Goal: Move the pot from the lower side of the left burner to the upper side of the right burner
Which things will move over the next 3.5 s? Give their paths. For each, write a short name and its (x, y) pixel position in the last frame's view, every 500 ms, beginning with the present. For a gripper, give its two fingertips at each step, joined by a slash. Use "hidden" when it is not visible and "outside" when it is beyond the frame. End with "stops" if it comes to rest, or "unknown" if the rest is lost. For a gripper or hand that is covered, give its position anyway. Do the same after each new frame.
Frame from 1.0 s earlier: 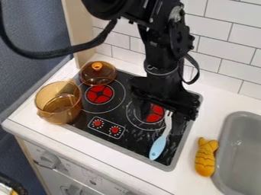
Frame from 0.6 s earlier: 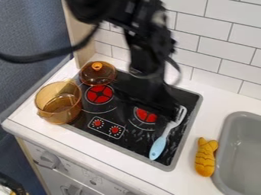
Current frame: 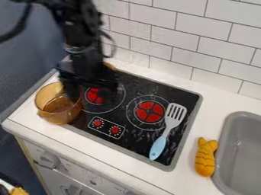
transparent orange pot: (59, 102) (59, 102) (58, 102) (55, 104) (68, 87) (92, 80) (122, 81) (152, 83)
black robot gripper: (73, 100)/(108, 107) (55, 108)/(85, 111) (62, 108)/(80, 110) (69, 111)/(76, 112) (86, 95)/(91, 96) (110, 89)/(115, 90) (138, 93)/(143, 94) (166, 97)/(170, 98)

